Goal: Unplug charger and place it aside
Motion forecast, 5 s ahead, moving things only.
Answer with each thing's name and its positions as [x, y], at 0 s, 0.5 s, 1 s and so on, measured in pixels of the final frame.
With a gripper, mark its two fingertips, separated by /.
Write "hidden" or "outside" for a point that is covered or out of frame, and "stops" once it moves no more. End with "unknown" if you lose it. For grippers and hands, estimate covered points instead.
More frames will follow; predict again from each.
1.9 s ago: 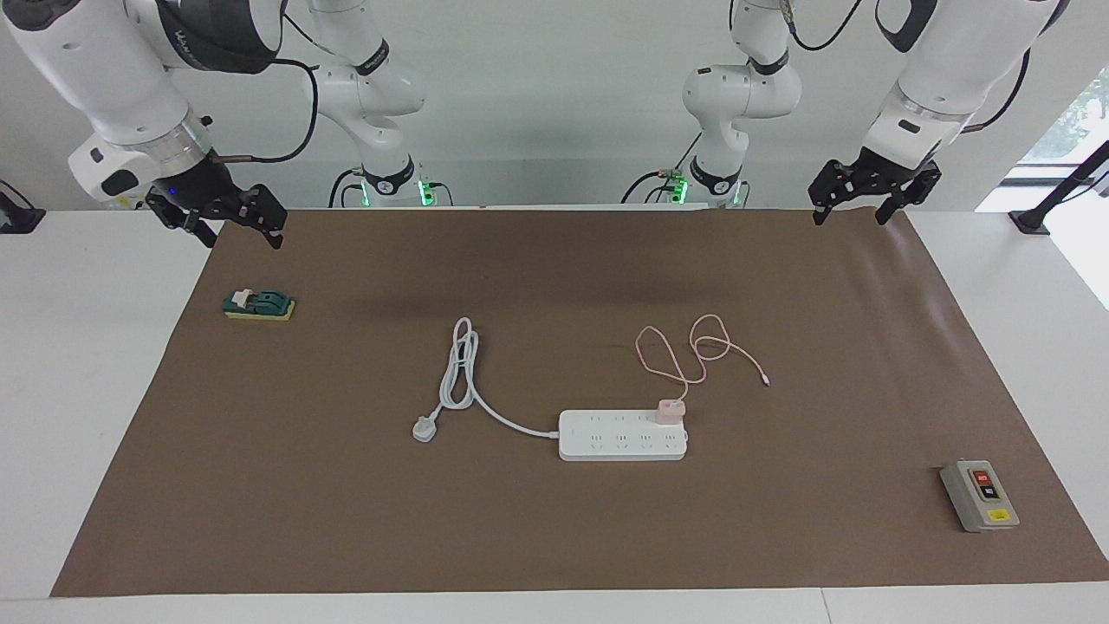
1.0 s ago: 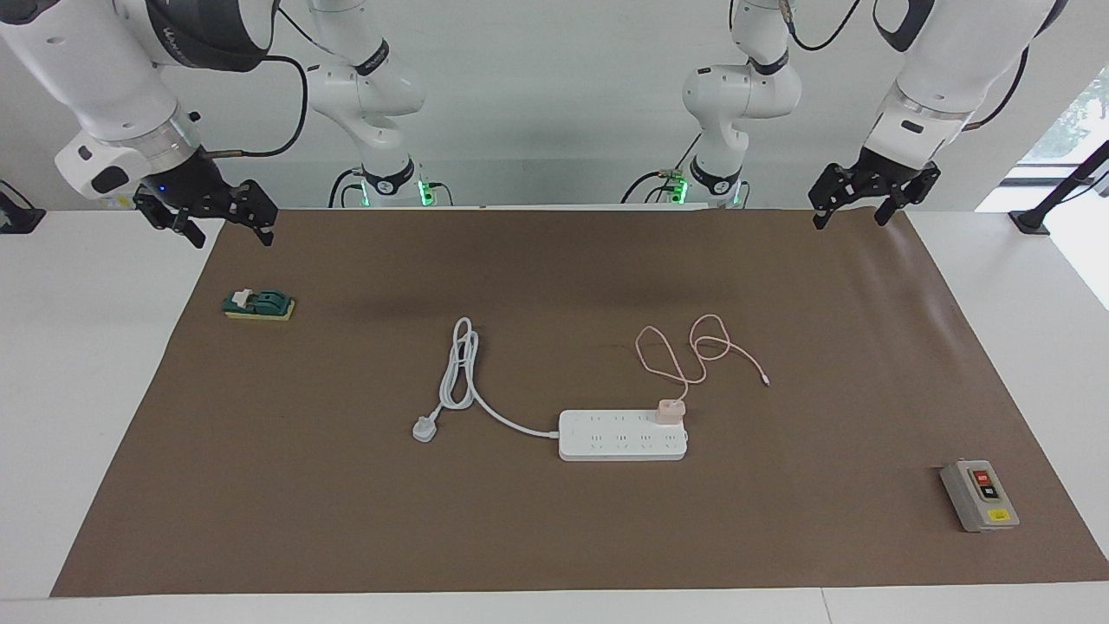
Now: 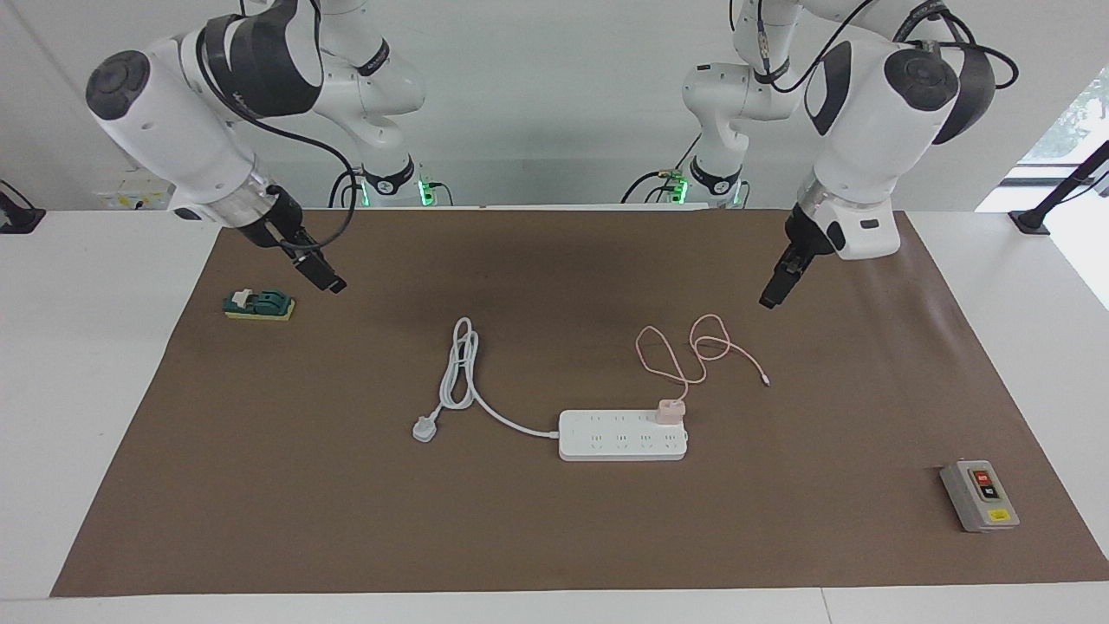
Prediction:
robot's left gripper: [769, 305]/[789, 267] [759, 379]/[754, 329] [714, 434]/[704, 383] [705, 442]/[694, 391] [722, 448]/[711, 397] [721, 452]/[711, 403] [693, 444]/[687, 397] [678, 435]/[674, 392] [676, 427]/[671, 386] stops
robot's right gripper: [318, 252]/[341, 288] [422, 289]/[421, 336] [489, 334]/[482, 382] [534, 339]/[538, 383] [549, 353]/[559, 395] [553, 378]/[566, 419] [556, 396]/[570, 438] [555, 418]/[565, 462] [556, 421]/[564, 466] [566, 411]/[574, 458] [576, 415]/[583, 461]

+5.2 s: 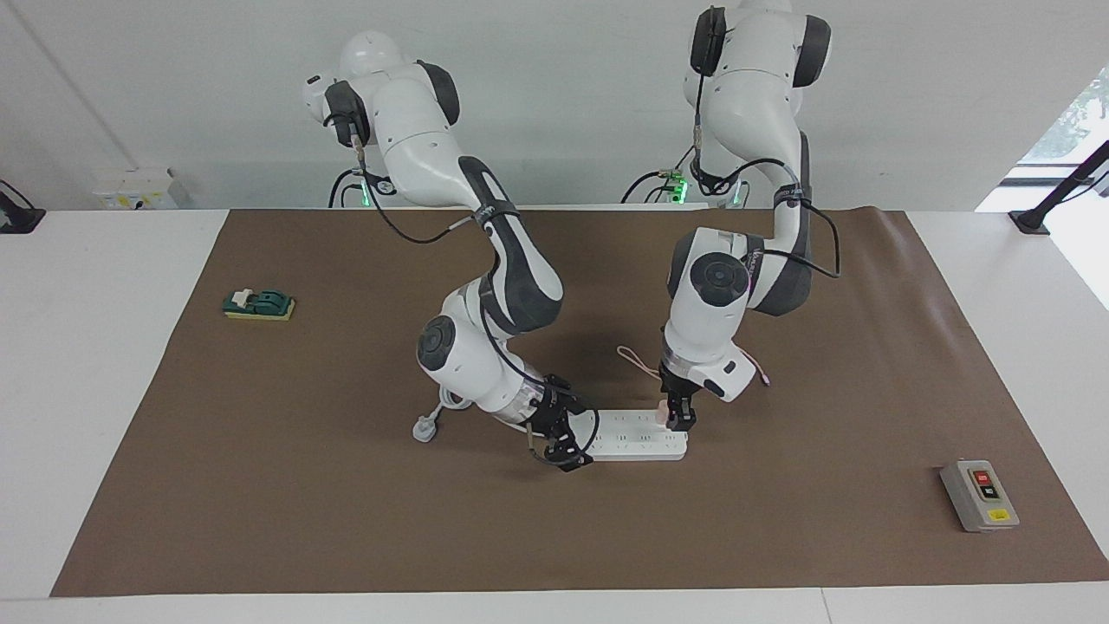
pink charger: [671, 411] [671, 411] [671, 411] [671, 411] [671, 411] [671, 411] [671, 411] [677, 395] [696, 361] [777, 337] [843, 324]
robot's left gripper: [674, 426]/[668, 394] [674, 427]/[668, 395] [674, 427]/[669, 396] [675, 427]/[670, 397] [676, 427]/[671, 397] [675, 421]/[673, 406] [675, 421]/[673, 406] [683, 403]/[681, 388] [701, 371]/[704, 356] [773, 341]/[786, 331] [839, 323]/[857, 322]
robot's right gripper: [581, 415]/[588, 460] [583, 412]/[589, 458] [592, 405]/[599, 450] [589, 408]/[596, 452] [581, 415]/[586, 458] [581, 415]/[586, 458] [581, 415]/[586, 458] [581, 415]/[586, 458] [580, 414]/[586, 458] [581, 411]/[587, 456] [547, 381]/[560, 424]

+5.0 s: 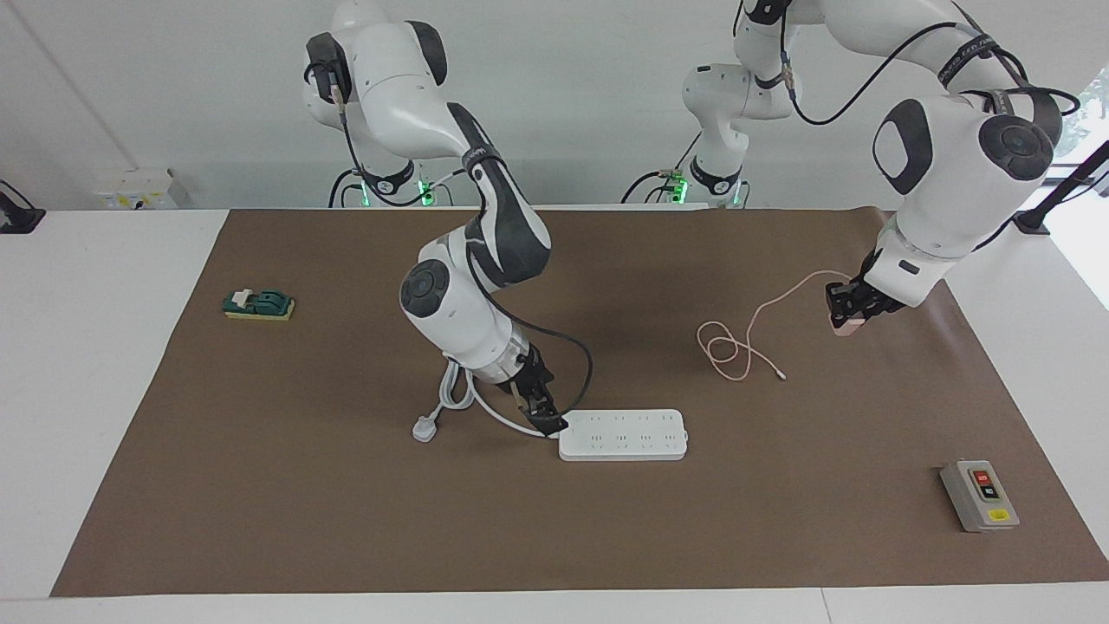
pink charger: [844, 324] [817, 334] [800, 335] [785, 333] [790, 334] [800, 335] stops
robot's left gripper: [839, 323]/[857, 322] [808, 333]/[824, 334] [795, 333]/[810, 333] [776, 333]/[789, 333] [781, 331]/[797, 331] [801, 328]/[841, 326] [832, 321]/[876, 320] [855, 282]/[904, 281] [851, 224]/[904, 221] [832, 221]/[887, 218] [822, 221]/[878, 220]
robot's right gripper: [548, 382]/[561, 425] [465, 343]/[496, 378] [408, 336]/[458, 348] [327, 309]/[387, 316] [289, 271]/[352, 274] [279, 258]/[340, 260] [259, 253]/[320, 253] [257, 240]/[317, 240] [249, 242]/[309, 244] [234, 243]/[293, 247] [223, 241]/[281, 246]

